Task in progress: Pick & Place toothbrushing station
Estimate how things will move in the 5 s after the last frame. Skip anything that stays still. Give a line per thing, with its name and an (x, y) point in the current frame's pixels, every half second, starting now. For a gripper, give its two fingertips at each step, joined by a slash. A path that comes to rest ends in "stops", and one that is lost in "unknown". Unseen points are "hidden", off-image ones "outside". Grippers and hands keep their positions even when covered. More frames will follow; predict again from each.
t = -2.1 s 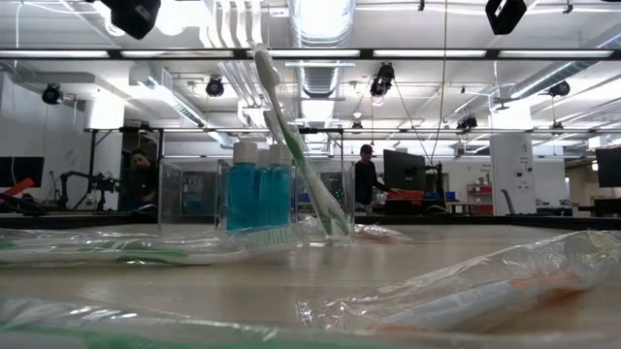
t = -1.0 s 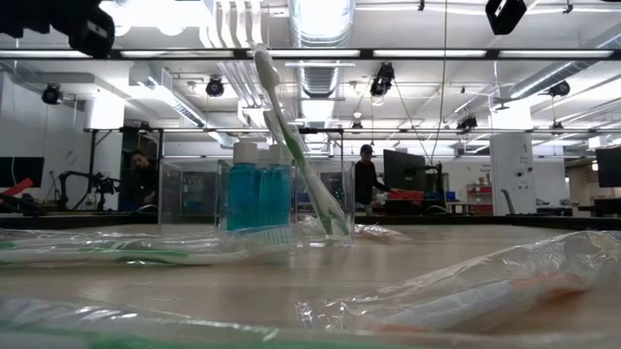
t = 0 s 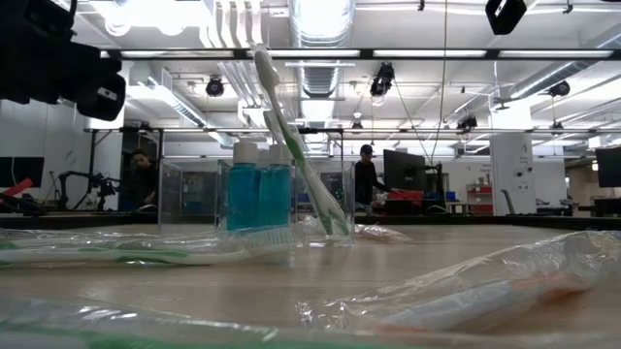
robot's right gripper: outside outside outside outside/(331, 3) (315, 64)/(322, 69) (308, 129)/(319, 135) (306, 176)/(322, 182) (299, 196)/(315, 201) (301, 202)/(317, 207) (302, 202)/(317, 209) (298, 194)/(312, 200)

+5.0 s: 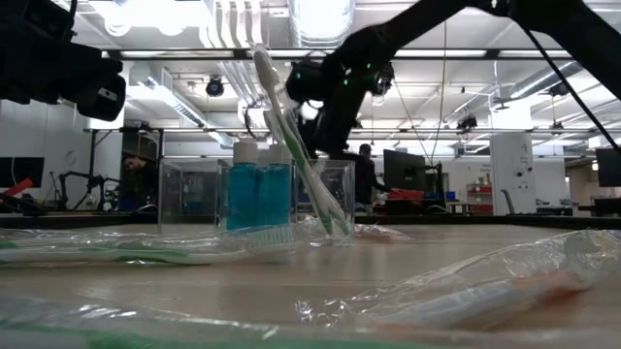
wrapped green and white toothbrush: (332, 229) (332, 229) (332, 229) (332, 229) (332, 229) (332, 229) (332, 229) (335, 229) (343, 229) (351, 178) (406, 166)
wrapped orange toothbrush: (375, 233) (375, 233) (375, 233) (375, 233) (375, 233) (375, 233) (376, 233) (378, 233) (396, 233) stops
robot's right gripper: (298, 194)/(312, 200) (305, 179)/(319, 183) (308, 187)/(323, 192) (320, 196)/(338, 203) (336, 212)/(354, 218) (329, 217)/(348, 225) (335, 231)/(353, 237) (347, 237)/(357, 240) (373, 237)/(375, 237) (380, 186)/(381, 186) (444, 167)/(445, 168)

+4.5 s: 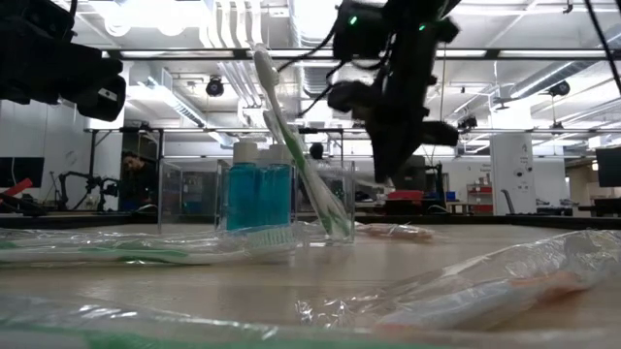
wrapped green and white toothbrush: (351, 178) (406, 166) (476, 186) (517, 219) (512, 235) (505, 238) (505, 238) (505, 238) (505, 238) (508, 232) (508, 204)
robot's right gripper: (380, 186)/(381, 186) (444, 167)/(445, 168) (569, 185)/(570, 186) outside outside (572, 190)/(583, 201) (437, 186)/(450, 196) (413, 211)/(428, 223) (400, 237)/(416, 247) (408, 241)/(415, 245) (407, 227)/(407, 227)

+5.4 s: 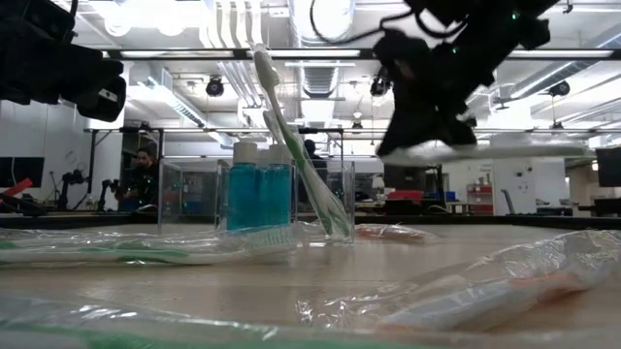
wrapped green and white toothbrush: (485, 153) (390, 102) (356, 102) (327, 102) (322, 124) (321, 152) (329, 159) (331, 161) (334, 154) (334, 154) (332, 159)
wrapped green and white toothbrush: (294, 143) (294, 143) (294, 143) (294, 143) (294, 143) (296, 143) (305, 140) stops
clear acrylic organizer: (257, 202) (257, 202) (257, 202) (257, 202) (257, 202) (259, 202) (270, 202) stops
small blue mouthwash bottle: (244, 191) (244, 191) (244, 191) (244, 191) (244, 191) (245, 191) (254, 190) stops
small blue mouthwash bottle: (278, 191) (278, 191) (278, 191) (278, 191) (278, 191) (279, 191) (287, 190) stops
robot's right gripper: (379, 160)/(379, 160) (335, 76)/(335, 76) (313, 53)/(313, 53) (296, 47)/(296, 47) (293, 46)/(293, 46) (288, 83)/(288, 84) (297, 94)/(297, 94) (296, 91)/(298, 95) (302, 54)/(306, 65) (301, 78)/(306, 91) (299, 71)/(306, 92)

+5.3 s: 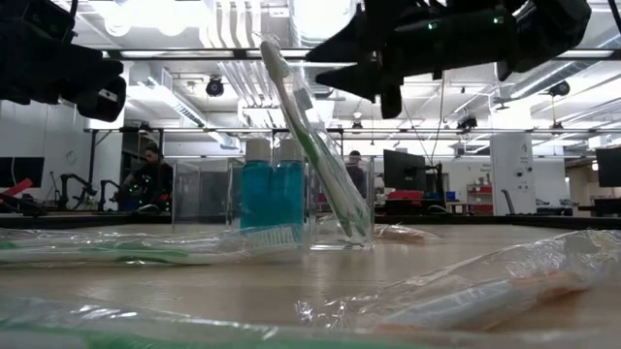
wrapped green and white toothbrush: (296, 227) (296, 227) (296, 227) (296, 227) (296, 227) (298, 226) (303, 218) (313, 203) (323, 174) (330, 136) (344, 107)
robot's right gripper: (305, 60)/(313, 80) (325, 131)/(336, 149) (315, 154)/(326, 173) (318, 179)/(331, 197) (307, 208)/(321, 223) (321, 225)/(331, 232) (334, 213)/(337, 216) (339, 193)/(339, 193) (348, 148)/(348, 148) (347, 83)/(347, 83) (353, 45)/(353, 45)

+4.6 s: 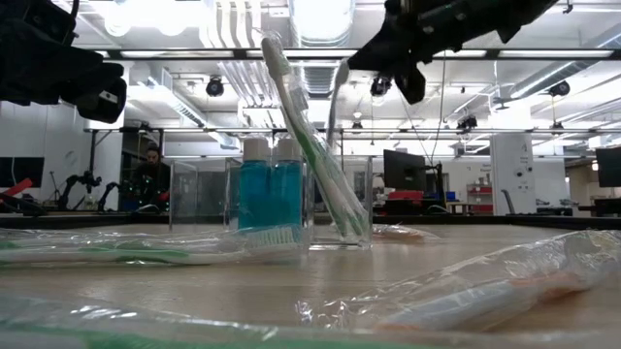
wrapped green and white toothbrush: (332, 129) (346, 97) (352, 47) (357, 34) (356, 34) (350, 85) (350, 129) (347, 141) (347, 142) (345, 143) (341, 144)
robot's right gripper: (346, 68)/(346, 68) (357, 33)/(357, 33) outside outside outside outside (349, 34)/(349, 34) (347, 49)/(347, 49) (345, 48)/(345, 51) (341, 23)/(346, 52) (353, 7)/(356, 35)

